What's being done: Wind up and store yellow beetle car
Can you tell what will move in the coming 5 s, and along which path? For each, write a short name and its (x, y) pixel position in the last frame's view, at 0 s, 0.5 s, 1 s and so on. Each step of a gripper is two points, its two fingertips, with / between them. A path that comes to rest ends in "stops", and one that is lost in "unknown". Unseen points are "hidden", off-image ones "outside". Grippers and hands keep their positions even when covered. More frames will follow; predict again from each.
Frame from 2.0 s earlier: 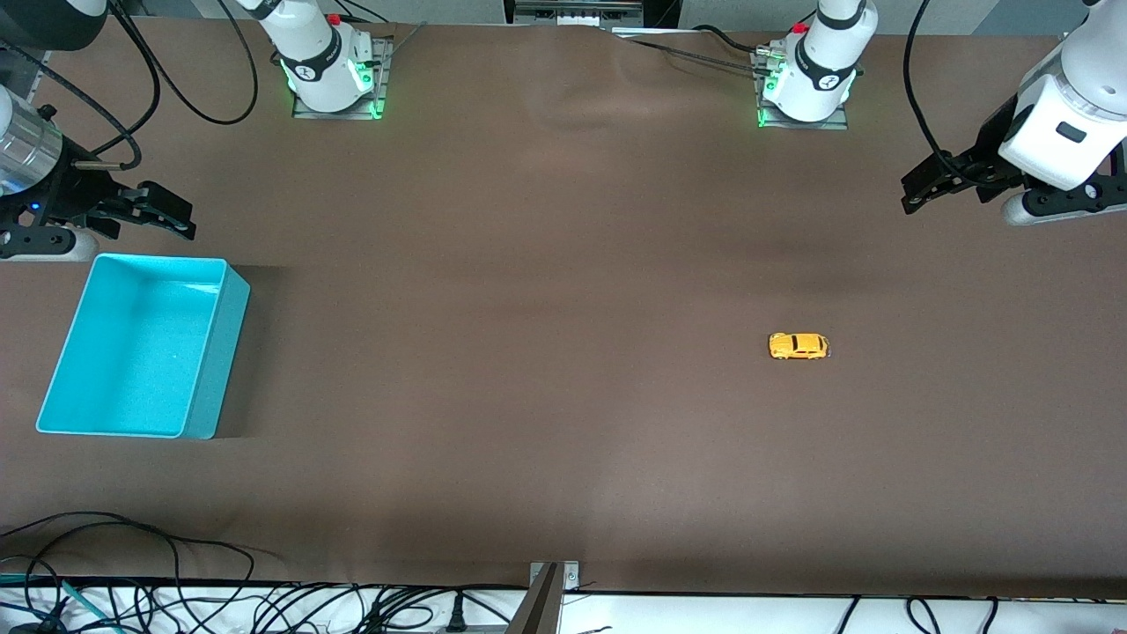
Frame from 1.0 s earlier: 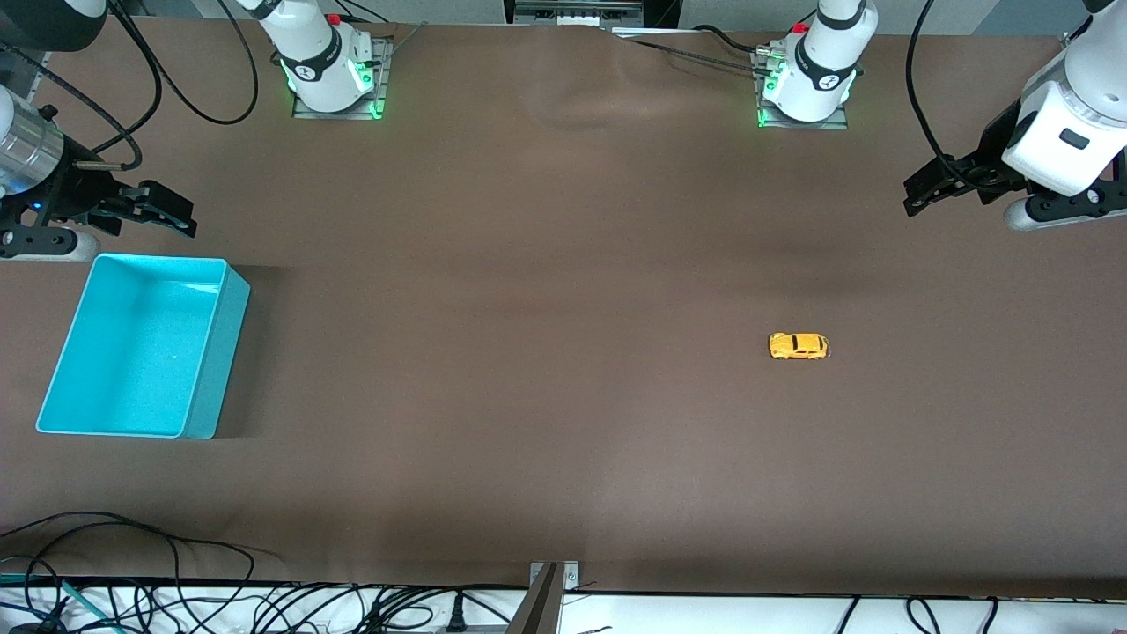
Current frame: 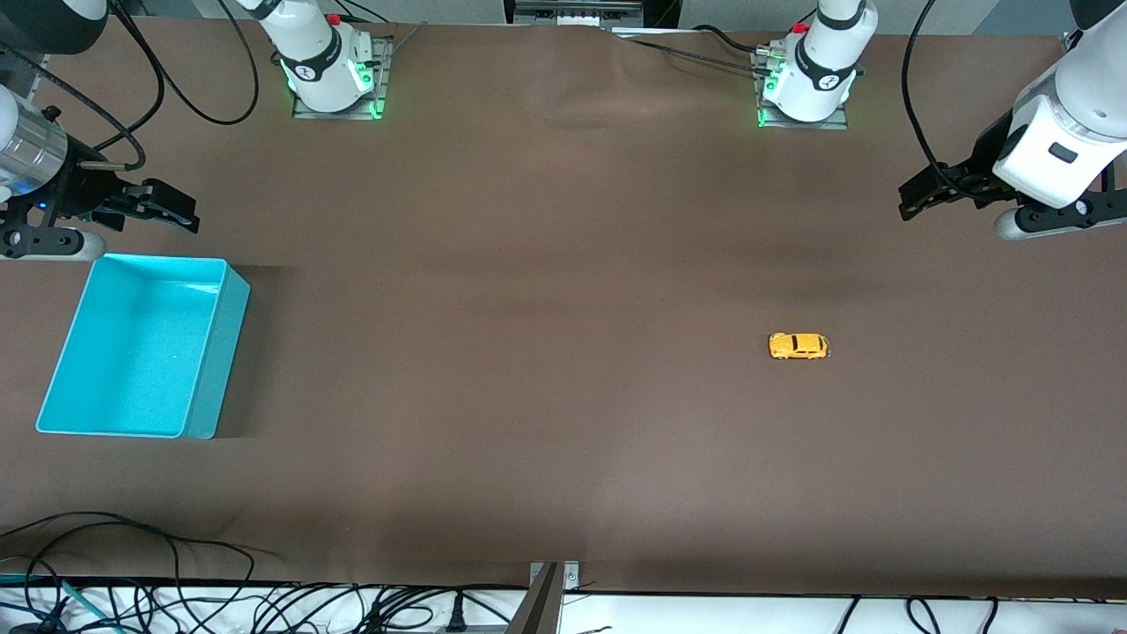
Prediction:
robot's left gripper: (906, 212)/(973, 201) (906, 212)/(973, 201) (906, 212)/(973, 201) (906, 212)/(973, 201) (906, 212)/(973, 201) (904, 212)/(972, 201) (906, 198)/(973, 190) (887, 204)/(955, 201) (863, 233)/(926, 251) (841, 290)/(883, 331) (827, 313)/(846, 363)
robot's right gripper: (123, 225)/(192, 226) (124, 225)/(192, 227) (122, 226)/(190, 228) (119, 227)/(187, 229) (120, 228)/(188, 230) (111, 229)/(179, 231) (104, 232)/(172, 234) (106, 238)/(174, 240) (108, 242)/(174, 244) stops

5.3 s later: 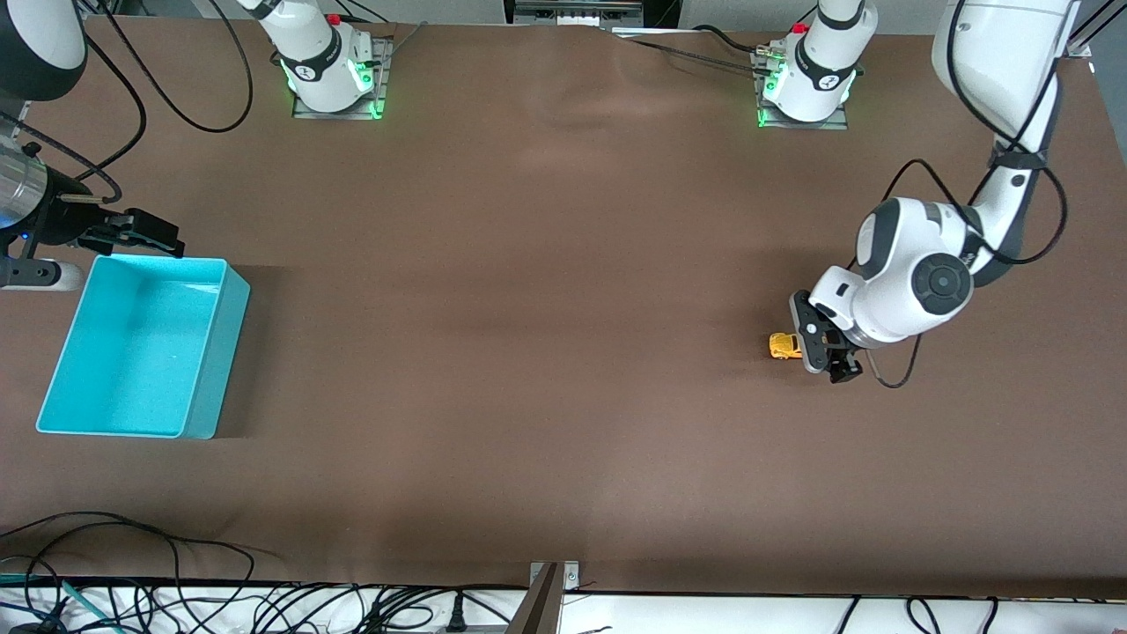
yellow toy beetle car: (798, 347) (798, 347) (798, 343) (799, 342) (816, 342) (844, 344) (911, 349) (927, 349) (864, 350) (640, 363) (350, 400)
robot's left gripper: (812, 321)/(824, 368) (801, 321)/(806, 365) (801, 333)/(803, 354) (803, 331)/(805, 353) (804, 331)/(805, 352) (848, 334)/(850, 355) (916, 339)/(919, 360) (938, 338)/(941, 359) (950, 326)/(954, 371) (950, 327)/(955, 375) (955, 325)/(963, 377)

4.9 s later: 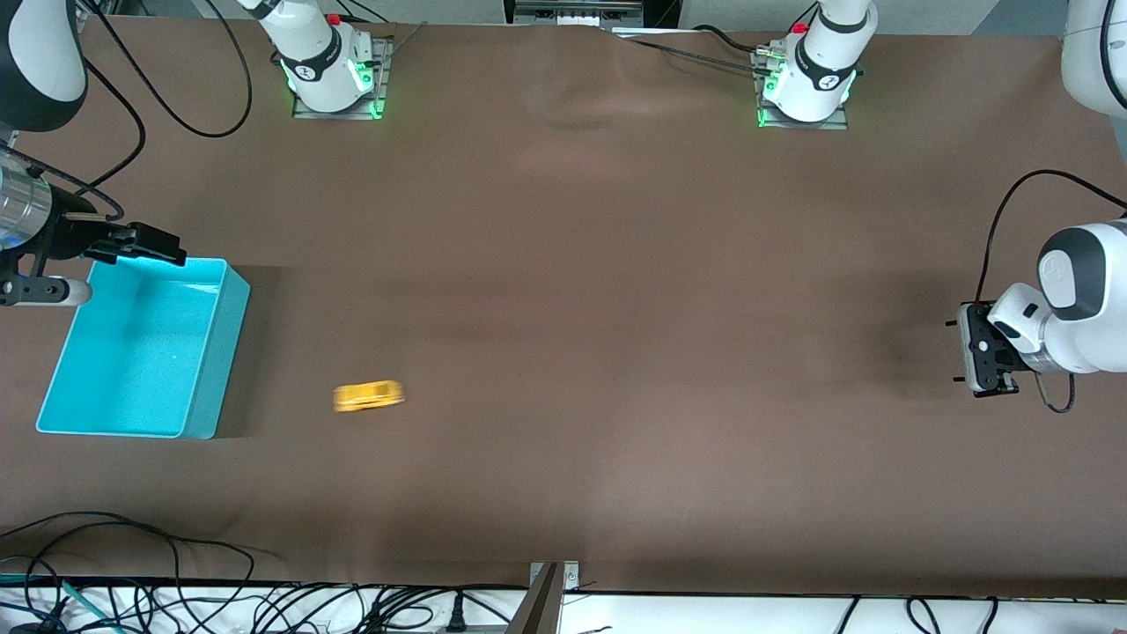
yellow toy beetle car: (368, 396) (262, 419) stops
robot's left gripper: (953, 326)/(961, 377) (955, 324)/(967, 376) (938, 309)/(971, 361) (912, 272)/(968, 309) (967, 251)/(1041, 268) (971, 223)/(1044, 229) (938, 205)/(1006, 212) (944, 203)/(1014, 210) (961, 180)/(1035, 188) (973, 162)/(1048, 170) (963, 169)/(1037, 178)
robot's right gripper: (116, 257)/(180, 259) (142, 268)/(203, 266) (175, 302)/(238, 287) (194, 353)/(248, 319) (214, 377)/(248, 333) (225, 399)/(249, 352) (239, 420)/(256, 372) (247, 433)/(262, 385) (253, 440)/(266, 396) (256, 431)/(262, 409) (258, 430)/(263, 406)

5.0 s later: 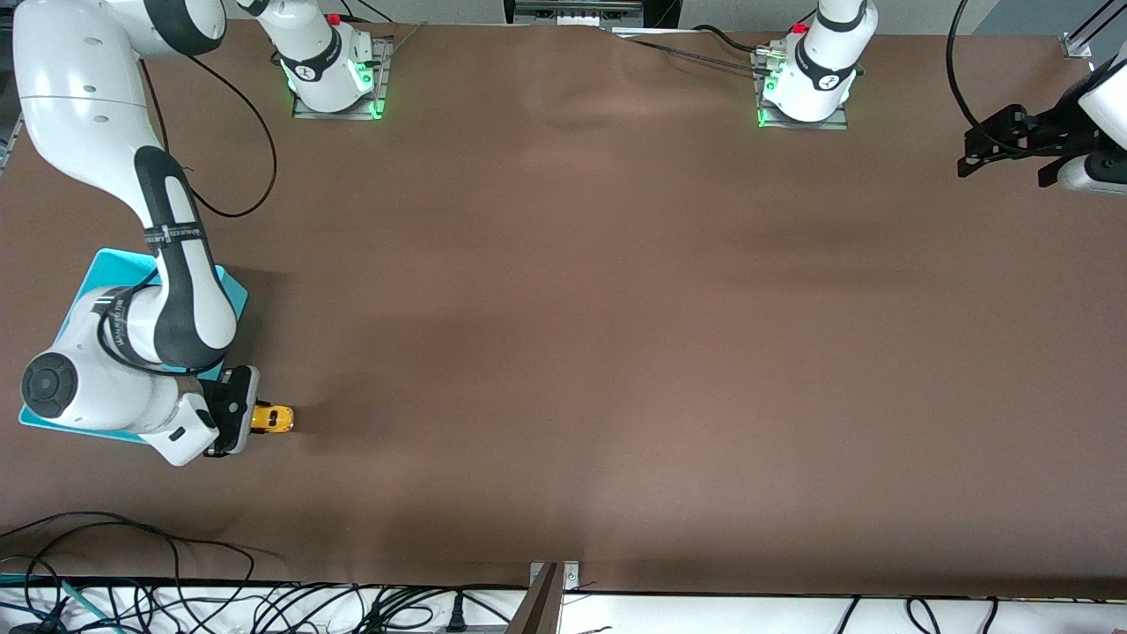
yellow toy beetle car: (262, 419) (230, 394) (199, 378) (148, 369) (126, 353) (147, 345) (155, 346) (167, 350) stops
robot's right gripper: (258, 429)/(263, 406) (225, 405)/(229, 381) (194, 390)/(197, 365) (140, 381)/(141, 356) (123, 364)/(124, 340) (143, 354)/(143, 330) (151, 355)/(151, 333) (167, 359)/(167, 337) (166, 360)/(166, 335) (163, 372)/(162, 332) (112, 364)/(127, 314)

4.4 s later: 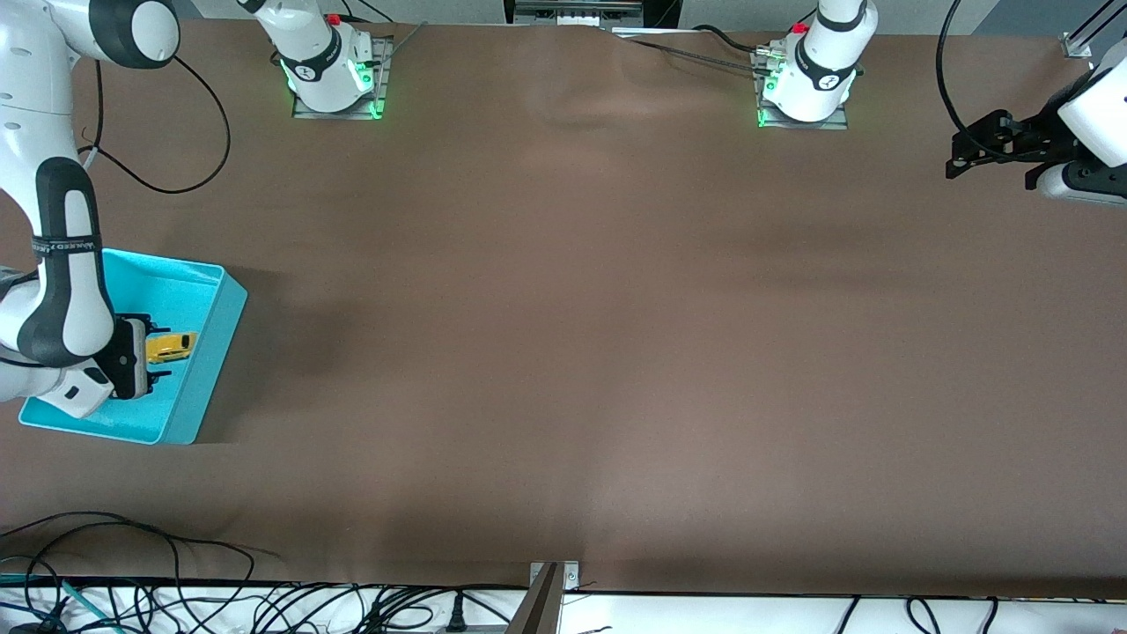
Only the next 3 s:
robot's right gripper: (165, 370)/(164, 331) (121, 365)/(133, 317) (115, 351)/(143, 300) (130, 340)/(171, 296) (138, 309)/(195, 286) (155, 260)/(218, 259) (184, 217)/(249, 227)

